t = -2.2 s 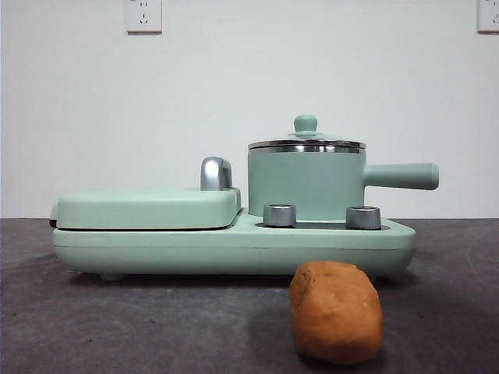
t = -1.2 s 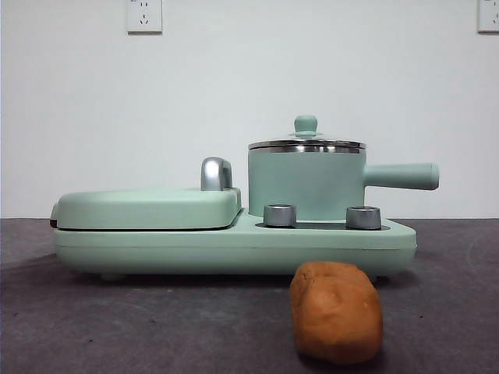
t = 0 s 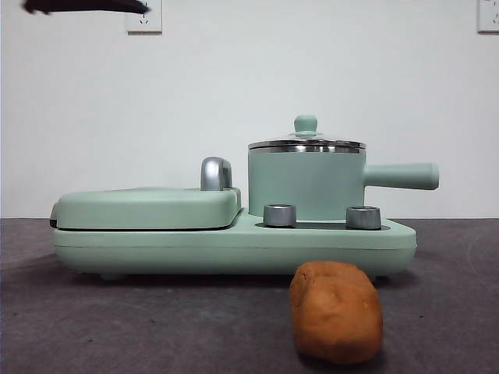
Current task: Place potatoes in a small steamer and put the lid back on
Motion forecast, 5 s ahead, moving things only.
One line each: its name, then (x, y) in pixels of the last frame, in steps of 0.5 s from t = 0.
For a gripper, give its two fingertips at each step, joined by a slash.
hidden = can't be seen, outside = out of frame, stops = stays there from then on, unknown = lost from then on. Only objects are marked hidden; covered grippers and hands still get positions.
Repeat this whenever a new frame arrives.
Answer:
glass lid with green knob: (306, 139) (306, 139) (306, 139) (306, 139) (306, 138) (306, 137) (277, 107) (219, 55) (201, 42) stops
orange-brown potato: (336, 312) (336, 312) (336, 312) (336, 312) (336, 312) (336, 312) (336, 312) (336, 312) (336, 312) (327, 293) (327, 147)
left gripper: (150, 10)/(183, 0) (225, 35)/(264, 1) (261, 89)/(300, 65) (285, 125)/(323, 113) (293, 133)/(326, 126) (296, 130)/(319, 127) (267, 95)/(291, 91) (208, 36)/(236, 33) (189, 22)/(219, 19) stops
right gripper: outside outside outside outside outside outside outside (328, 112)/(425, 153) (274, 268)/(385, 280) (282, 288)/(355, 279) (302, 143)/(349, 139)

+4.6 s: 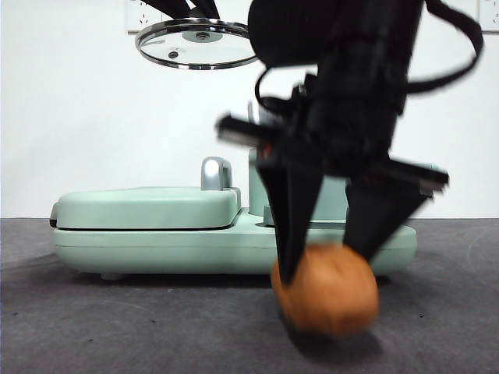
glass lid with green knob: (200, 42) (199, 43) (199, 43) (198, 43) (199, 43) (224, 51) (259, 76) (289, 107) (305, 123) (306, 125) (298, 123)
orange-brown potato: (325, 288) (328, 123) (320, 138) hidden hidden hidden hidden hidden hidden hidden hidden
left gripper: (189, 22)/(218, 19) (187, 22)/(217, 20) (187, 23)/(217, 20) (187, 23)/(216, 21) (188, 23)/(217, 21) (212, 33)/(240, 30) (247, 63)/(273, 57) (278, 94)/(303, 90) (294, 109)/(318, 107) (294, 113)/(317, 109) (286, 113)/(310, 106)
right gripper: (285, 284)/(351, 271) (304, 120)/(349, 117) (298, 139)/(335, 139) (291, 108)/(335, 119) outside outside outside outside outside outside outside

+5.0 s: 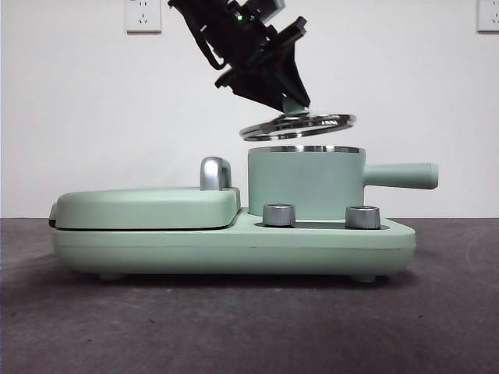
glass lid with green knob: (297, 123) (298, 129) (303, 133) (310, 136) (307, 138) stops
left gripper: (285, 112)/(309, 106) (286, 121)/(310, 115) (292, 126)/(315, 121) (299, 128)/(324, 124) (297, 130)/(321, 127) (295, 131)/(318, 128) (295, 130)/(318, 127) (291, 131)/(323, 126) (242, 83)/(292, 60) outside outside

